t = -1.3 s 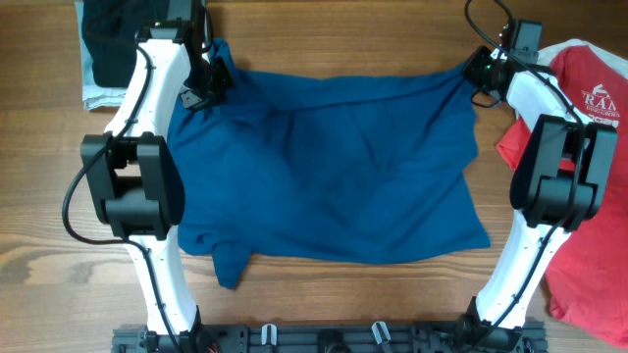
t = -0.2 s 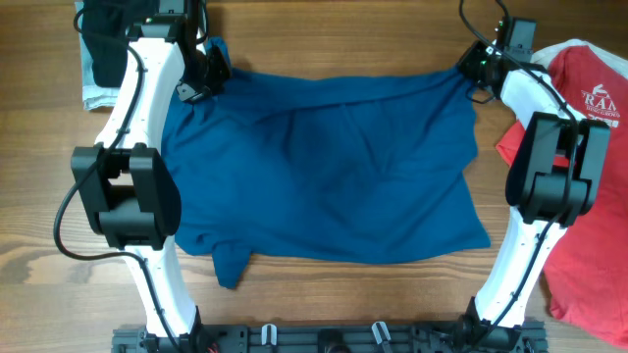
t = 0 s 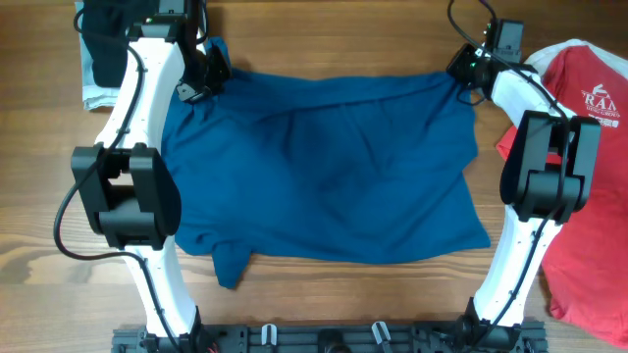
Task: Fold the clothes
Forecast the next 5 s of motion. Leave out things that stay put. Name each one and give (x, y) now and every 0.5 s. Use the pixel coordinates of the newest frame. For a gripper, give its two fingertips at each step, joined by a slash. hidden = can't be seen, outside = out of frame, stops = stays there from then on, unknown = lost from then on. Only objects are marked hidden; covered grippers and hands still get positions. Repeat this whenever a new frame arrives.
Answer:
blue t-shirt: (323, 168) (318, 171) (312, 174) (308, 177) (308, 177) (308, 178) (309, 179) (311, 180) (313, 181) stops
robot's left gripper: (222, 90)/(222, 90) (178, 74)/(178, 74) (168, 95)/(168, 95) (157, 111)/(173, 100) (157, 129)/(186, 110) (176, 136)/(182, 133) (176, 141)/(176, 141) (195, 154)/(195, 154) (153, 183)/(193, 168) (202, 164)/(244, 144) (205, 173)/(246, 154)
robot's right gripper: (456, 65)/(458, 66) (506, 62)/(506, 62) (508, 105)/(508, 105) (473, 113)/(490, 129) (461, 112)/(486, 130) (460, 117)/(482, 134) (460, 117)/(482, 134) (460, 117)/(482, 134) (459, 120)/(482, 136) (450, 134)/(472, 149) (452, 146)/(464, 154)

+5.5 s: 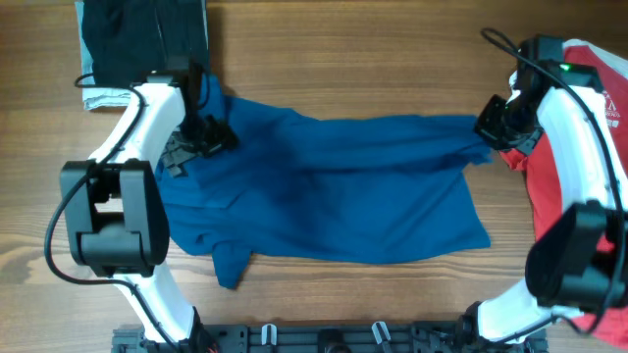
robot's left gripper: (191, 173)/(231, 153) (184, 172)/(224, 151) (224, 153)/(235, 149) (226, 148)/(228, 147) (209, 147)/(244, 126) (145, 162)/(198, 135) (139, 262)/(192, 229) (204, 277)/(235, 250) (224, 284)/(251, 263) (238, 265)/(239, 265) (237, 265)/(239, 263)
robot's right gripper: (487, 143)/(487, 143) (477, 134)/(503, 150) (453, 152)/(453, 152) (460, 142)/(460, 142) (509, 110)/(510, 111) (544, 77)/(584, 110) (484, 168)/(530, 192) (473, 166)/(515, 188) (473, 161)/(516, 183) (456, 201)/(485, 227) (471, 218)/(491, 248)

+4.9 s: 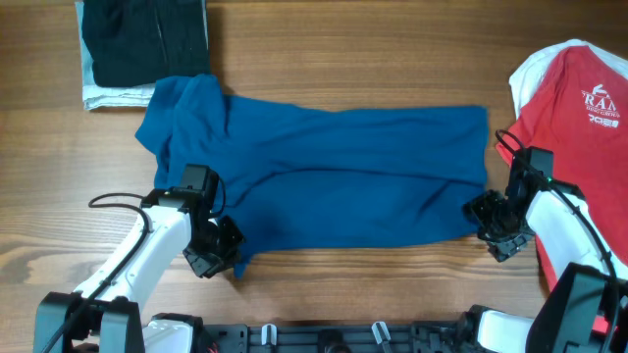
blue t-shirt: (316, 172) (316, 172) (315, 163) (313, 151) stops
robot's left gripper: (238, 265)/(239, 264) (238, 264)/(238, 264) (236, 261)/(236, 261) (232, 176)/(233, 175) (213, 171)/(251, 147) (226, 178)/(239, 170) (231, 165)/(236, 163) (227, 116)/(255, 99) (218, 171)/(251, 143) (227, 165)/(244, 149) (231, 161)/(248, 144)
robot's right gripper: (468, 218)/(489, 248) (480, 221)/(493, 241) (481, 232)/(482, 232) (489, 197)/(489, 197) (459, 140)/(485, 175) (452, 137)/(486, 169) (450, 141)/(486, 172) (450, 142)/(486, 172) (449, 144)/(486, 174) stops

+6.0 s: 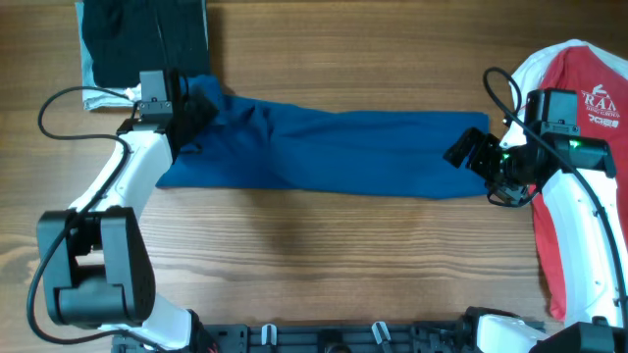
blue t-shirt: (315, 148) (316, 148) (316, 148) (314, 148) (305, 153) (296, 157) (287, 162) (287, 162) (286, 162) (317, 162) (323, 161)
robot's left gripper: (178, 135)/(206, 109) (193, 121)/(205, 107) (190, 95)/(203, 78) (178, 124)/(192, 110) (226, 170)/(227, 169) (185, 182)/(185, 182) (146, 204)/(167, 173) (151, 193)/(184, 158) (156, 197)/(188, 162) stops
robot's right gripper: (447, 156)/(486, 183) (448, 154)/(486, 181) (448, 154)/(486, 181) (452, 148)/(454, 149) (448, 181)/(448, 182) (444, 182)/(444, 182) (444, 132)/(476, 153) (456, 133)/(482, 152) (414, 144)/(425, 149) (462, 168)/(463, 168) (467, 137)/(468, 138)

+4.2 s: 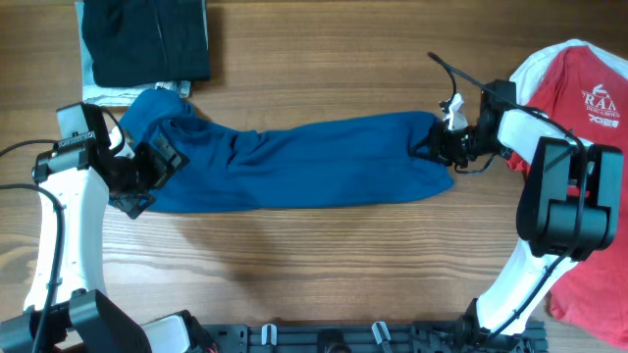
blue t-shirt: (285, 163) (339, 162) (312, 161) (307, 161) stops
robot's right gripper: (413, 154)/(414, 154) (500, 148)/(501, 148) (431, 143)/(432, 143) (383, 137)/(410, 145) (416, 142)/(444, 159) (387, 115)/(394, 120) (389, 129)/(398, 136) (379, 154)/(380, 154) (380, 170)/(380, 170) (429, 147)/(460, 162) (402, 159)/(423, 171)

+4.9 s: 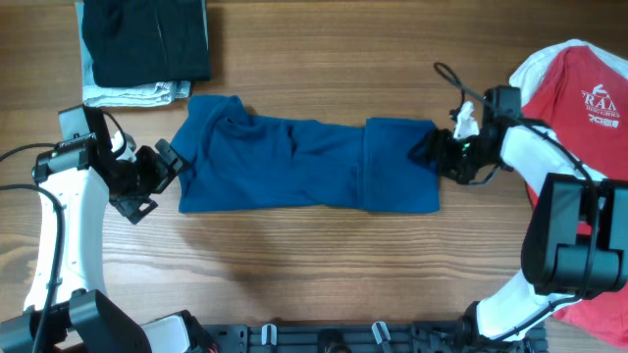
blue t-shirt: (303, 162) (321, 164) (326, 165) (299, 165) (299, 165) (299, 165) (298, 166) (297, 167) (305, 165) (316, 162) (319, 161)
robot's right gripper: (411, 155)/(433, 169) (430, 173)/(430, 173) (421, 158)/(422, 158) (347, 169)/(363, 172) (393, 158)/(393, 158) (344, 200)/(344, 200) (356, 205)/(357, 206) (351, 148)/(357, 149) (336, 142)/(337, 142) (417, 120)/(417, 120) (362, 188)/(362, 188)

